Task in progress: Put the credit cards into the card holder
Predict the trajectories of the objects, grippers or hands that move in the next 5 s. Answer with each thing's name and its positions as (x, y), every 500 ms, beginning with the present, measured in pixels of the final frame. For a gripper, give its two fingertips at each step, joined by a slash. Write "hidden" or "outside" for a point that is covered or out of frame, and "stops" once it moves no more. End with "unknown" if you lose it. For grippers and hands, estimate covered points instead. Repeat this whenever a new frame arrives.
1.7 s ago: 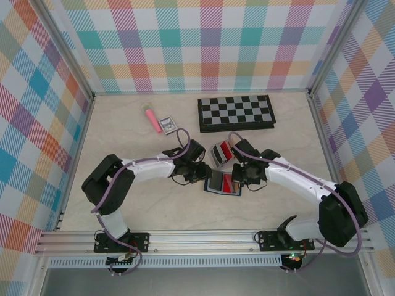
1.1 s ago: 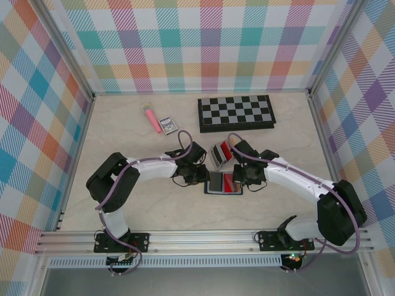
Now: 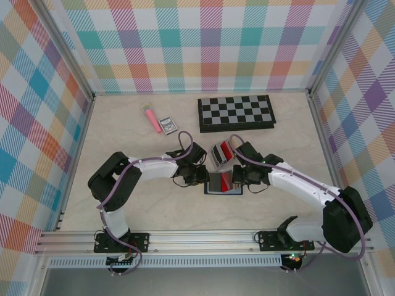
red credit card: (227, 181) (226, 181) (224, 182) (220, 182) (217, 183) stops
gold credit card with black stripe: (235, 179) (233, 178) (234, 177) (237, 175) (231, 176) (227, 180) (226, 181) (225, 181) stops
robot's right gripper: (238, 178)/(238, 178) (236, 178)/(236, 178) (231, 177)/(232, 177) (236, 176)/(236, 176) (233, 171)/(233, 171) (231, 181)/(231, 181) (230, 179)/(230, 179) (229, 180)/(229, 180) stops

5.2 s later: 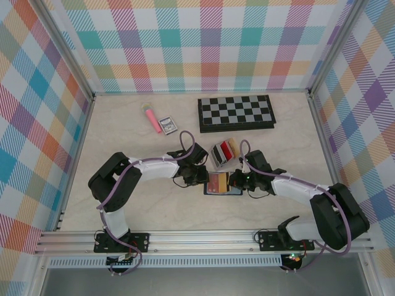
gold credit card with black stripe: (223, 183) (223, 182) (222, 182) (220, 182) (219, 183) (216, 184) stops
robot's left gripper: (204, 182)/(206, 182) (204, 182)/(206, 182) (204, 182)/(206, 182) (204, 182)/(206, 182) (204, 182)/(206, 182) (204, 182)/(206, 182) (204, 182)/(206, 182) (204, 182)/(206, 182) (200, 181)/(205, 180) (188, 170)/(196, 167) (188, 171)/(195, 167)
robot's right gripper: (229, 182)/(229, 183) (229, 181)/(229, 181) (228, 181)/(228, 181) (225, 183)/(225, 183) (221, 183)/(222, 183) (221, 184)/(224, 185) (219, 184)/(223, 185) (219, 185)/(221, 186) (222, 171)/(230, 172) (217, 153)/(224, 152) (215, 154)/(223, 150)

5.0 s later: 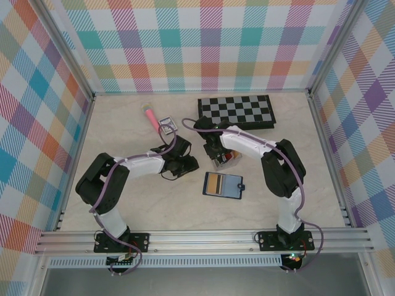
black credit card: (219, 158) (219, 158) (219, 158) (220, 157) (222, 157) (223, 156) (224, 155) (225, 154) (228, 148) (226, 146) (224, 150)
robot's left gripper: (188, 171)/(195, 167) (188, 170)/(195, 166) (187, 170)/(195, 166) (187, 170)/(195, 166) (187, 170)/(195, 166) (187, 170)/(195, 166) (187, 170)/(194, 167) (190, 169)/(198, 165) (214, 153)/(219, 147) (220, 148)/(221, 145) (221, 146)/(221, 146)
robot's right gripper: (215, 154)/(223, 150) (216, 155)/(224, 151) (216, 154)/(224, 150) (216, 154)/(223, 150) (219, 153)/(225, 149) (222, 150)/(225, 148) (224, 150)/(224, 149) (227, 147)/(227, 147) (233, 147)/(233, 147) (231, 144)/(231, 144) (231, 147)/(232, 148)

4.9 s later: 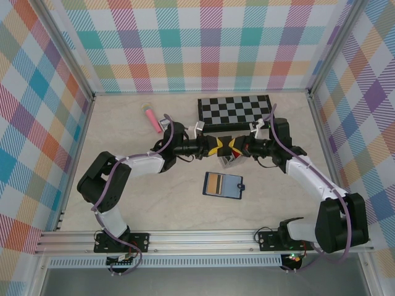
black credit card: (224, 146) (222, 165) (218, 177) (218, 180) (221, 183) (224, 184) (225, 184) (226, 185) stops
robot's left gripper: (221, 146)/(222, 145) (217, 163)/(217, 163) (217, 176)/(217, 176) (217, 178)/(217, 178) (220, 180)/(220, 180) (221, 182)/(221, 182) (223, 182)/(224, 182) (221, 183)/(224, 183) (225, 182)/(226, 182) (223, 184)/(227, 183) (221, 184)/(222, 184)
robot's right gripper: (230, 145)/(230, 145) (236, 169)/(247, 173) (235, 183)/(247, 186) (237, 186)/(246, 188) (240, 186)/(244, 187) stops

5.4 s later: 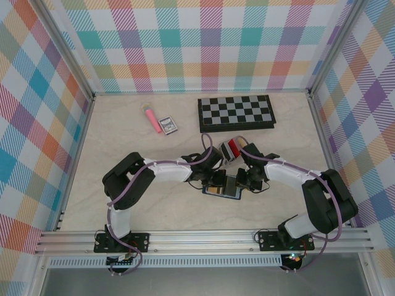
robot's left gripper: (225, 185)/(225, 185) (224, 185)/(227, 185) (215, 184)/(219, 183) (213, 157)/(220, 154) (216, 155)/(223, 151) (218, 155)/(221, 153) (215, 156)/(219, 154) stops
robot's right gripper: (238, 186)/(242, 187) (238, 186)/(243, 187) (237, 182)/(243, 183) (248, 155)/(260, 157) (245, 144)/(257, 144) (244, 144)/(255, 143) (239, 147)/(250, 145) (239, 150)/(251, 148) (241, 147)/(250, 146) (241, 147)/(248, 146) (237, 149)/(246, 148)

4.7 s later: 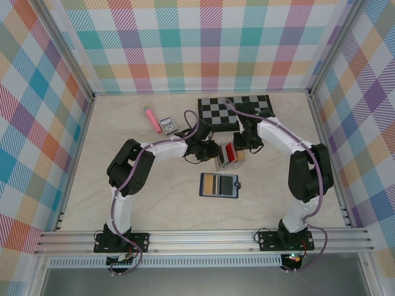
gold credit card: (239, 151) (239, 151) (239, 151) (239, 151) (239, 151) (239, 151) (238, 151) (238, 154) (234, 172) (234, 182) (236, 183)
robot's left gripper: (215, 156)/(218, 155) (215, 156)/(218, 155) (215, 156)/(218, 155) (215, 156)/(218, 155) (215, 156)/(218, 155) (215, 156)/(219, 155) (215, 157)/(219, 155) (210, 160)/(217, 157) (200, 171)/(208, 168) (201, 180)/(208, 177) (201, 180)/(207, 178)
robot's right gripper: (239, 148)/(247, 147) (237, 151)/(246, 150) (239, 150)/(248, 148) (241, 148)/(247, 147) (242, 146)/(246, 146) (242, 145)/(244, 145) (239, 146)/(239, 145) (242, 147)/(243, 147) (232, 175)/(232, 175) (236, 178)/(237, 178) (238, 180)/(238, 180)

